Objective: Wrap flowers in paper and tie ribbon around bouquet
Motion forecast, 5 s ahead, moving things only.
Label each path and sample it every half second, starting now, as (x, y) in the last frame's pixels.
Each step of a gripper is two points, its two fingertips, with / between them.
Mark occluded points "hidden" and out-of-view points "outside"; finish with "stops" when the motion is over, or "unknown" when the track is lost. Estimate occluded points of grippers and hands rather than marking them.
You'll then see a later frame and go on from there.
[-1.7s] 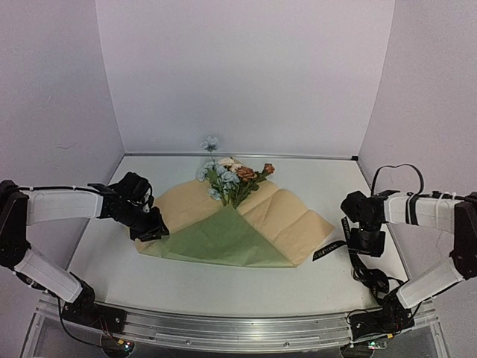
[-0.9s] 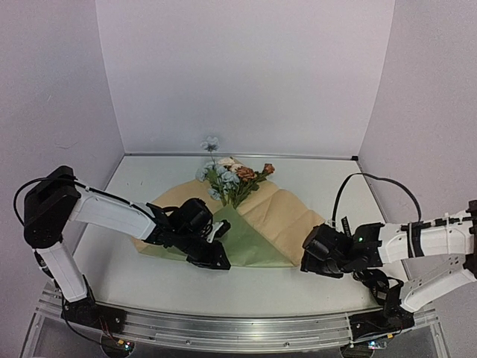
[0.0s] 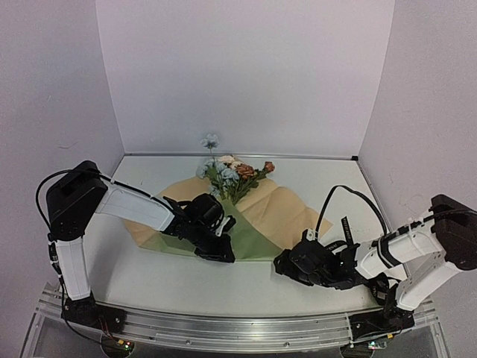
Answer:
bunch of artificial flowers: (231, 181) (231, 181) (231, 181) (233, 183) (236, 185) (236, 185) (236, 186) stops
left gripper: (233, 262)/(235, 259) (233, 263)/(235, 260) (233, 262)/(235, 259) (238, 261)/(241, 258) (248, 256)/(250, 253) (246, 260)/(248, 257) (247, 259)/(249, 256) (254, 266)/(256, 263) (258, 268)/(260, 266) (262, 267)/(264, 264) (265, 266)/(268, 262)
right gripper: (277, 271)/(279, 259) (278, 267)/(280, 258) (282, 262)/(284, 257) (296, 261)/(298, 257) (300, 252)/(301, 248) (293, 241)/(294, 238) (291, 240)/(292, 236) (291, 239)/(293, 235) (292, 239)/(294, 235) (288, 234)/(289, 230) (283, 230)/(285, 226)

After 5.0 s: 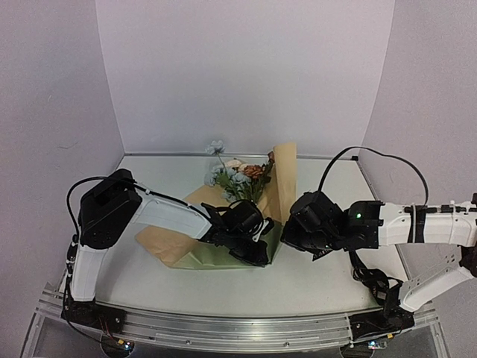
green and tan wrapping paper: (227, 223) (231, 227) (235, 230) (237, 233) (229, 233) (222, 235) (220, 235) stops
bunch of artificial flowers: (240, 185) (244, 187) (248, 190) stops
left gripper: (265, 266)/(268, 262) (257, 259)/(259, 255) (249, 252)/(251, 249) (220, 269)/(222, 266) (220, 270)/(223, 267) (216, 260)/(219, 257) (211, 224)/(222, 218) (218, 217)/(226, 212) (219, 216)/(223, 213) (217, 215)/(219, 213) (212, 216)/(214, 213)
right gripper: (283, 230)/(285, 226) (293, 233)/(295, 230) (303, 237)/(305, 233) (307, 236)/(309, 233) (274, 237)/(276, 234) (246, 249)/(248, 246) (240, 253)/(243, 250) (240, 256)/(243, 253) (239, 255)/(244, 250) (246, 254)/(252, 248) (261, 260)/(263, 256)

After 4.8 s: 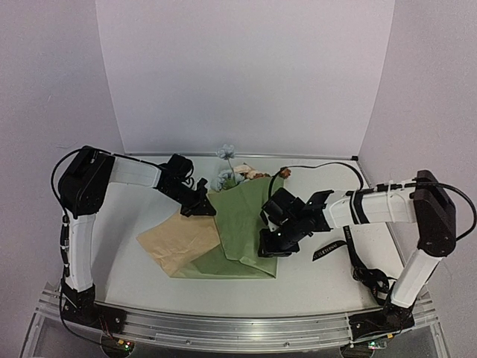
left gripper: (214, 215)/(216, 213) (210, 217)/(212, 214) (199, 208)/(209, 203) (224, 228)/(227, 225) (225, 247)/(228, 244) (225, 255)/(228, 252) (224, 255)/(227, 252) (223, 254)/(226, 251) (221, 253)/(224, 250) stops
right gripper: (260, 254)/(263, 250) (262, 267)/(264, 263) (257, 267)/(259, 263) (256, 266)/(259, 263) (255, 266)/(258, 262) (257, 270)/(259, 267) (259, 268)/(261, 264) (257, 258)/(256, 254) (257, 247)/(254, 242) (265, 232)/(263, 227) (273, 215)/(271, 210)

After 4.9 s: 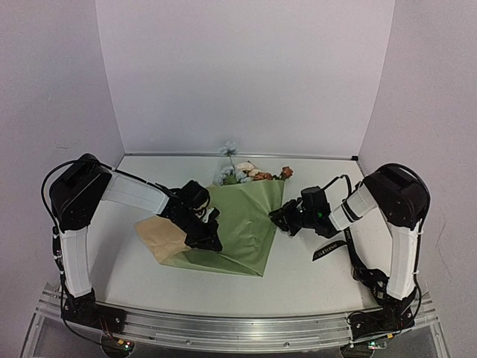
left gripper: (219, 251)/(222, 248) (219, 251)/(222, 248) (218, 245)/(222, 242) (214, 232)/(219, 228) (188, 236)/(196, 230) (155, 264)/(163, 255) (158, 261)/(164, 255) (160, 259)/(164, 255) (159, 254)/(163, 250) (155, 255)/(162, 248) (157, 259)/(162, 253)
right gripper: (271, 219)/(269, 214) (281, 200)/(279, 195) (289, 187)/(287, 180) (283, 197)/(279, 190) (255, 234)/(251, 229) (237, 254)/(240, 250) (232, 257)/(234, 253) (226, 260)/(228, 256) (220, 265)/(218, 260) (217, 268)/(214, 263) (217, 268)/(214, 263)

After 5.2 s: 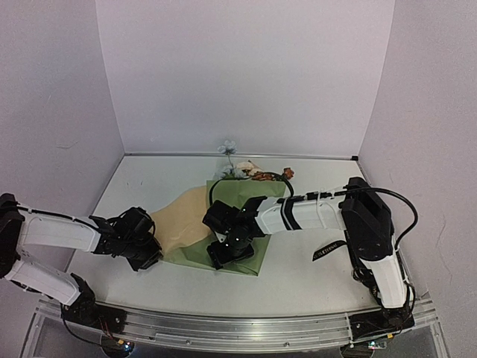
green and tan wrapping paper: (214, 227) (214, 227) (214, 227) (214, 227) (214, 226) (216, 222) (220, 218) (228, 215) (229, 212) (223, 208) (226, 205)
left gripper: (158, 260)/(162, 255) (154, 251)/(158, 246) (150, 242)/(154, 237) (146, 233)/(150, 228) (143, 222)/(147, 219) (147, 205)/(150, 202) (155, 190)/(158, 186) (190, 181)/(193, 177) (194, 192)/(199, 186) (173, 220)/(180, 211) (174, 223)/(180, 212)
right gripper: (217, 268)/(214, 263) (217, 268)/(214, 263) (216, 268)/(214, 263) (216, 268)/(213, 263) (216, 268)/(213, 262) (212, 267)/(209, 262) (209, 267)/(206, 261) (206, 264)/(204, 259) (202, 259)/(200, 254) (198, 251)/(195, 245) (196, 247)/(195, 242)

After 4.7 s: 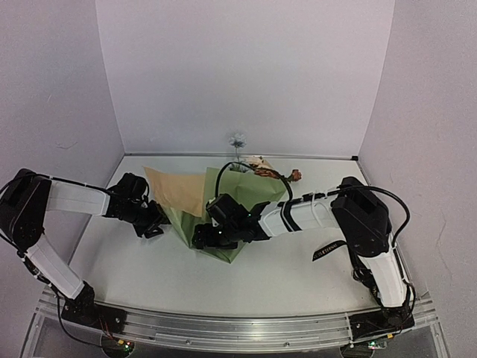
green and tan wrapping paper: (220, 207) (230, 205) (235, 208) (242, 215) (247, 221) (249, 220) (246, 216) stops
left gripper: (163, 233)/(171, 222) (182, 219)/(188, 209) (195, 225)/(201, 219) (204, 220)/(210, 215) (215, 218)/(220, 213) (228, 225)/(232, 220) (230, 230)/(235, 225) (231, 240)/(236, 236) (231, 242)/(236, 238) (232, 250)/(236, 247) (232, 259)/(236, 256)
right gripper: (195, 247)/(193, 242) (198, 247)/(197, 242) (206, 248)/(204, 243) (222, 260)/(220, 255) (244, 267)/(242, 262) (277, 258)/(278, 253) (261, 253)/(262, 248) (267, 249)/(265, 244) (264, 210)/(258, 207) stops

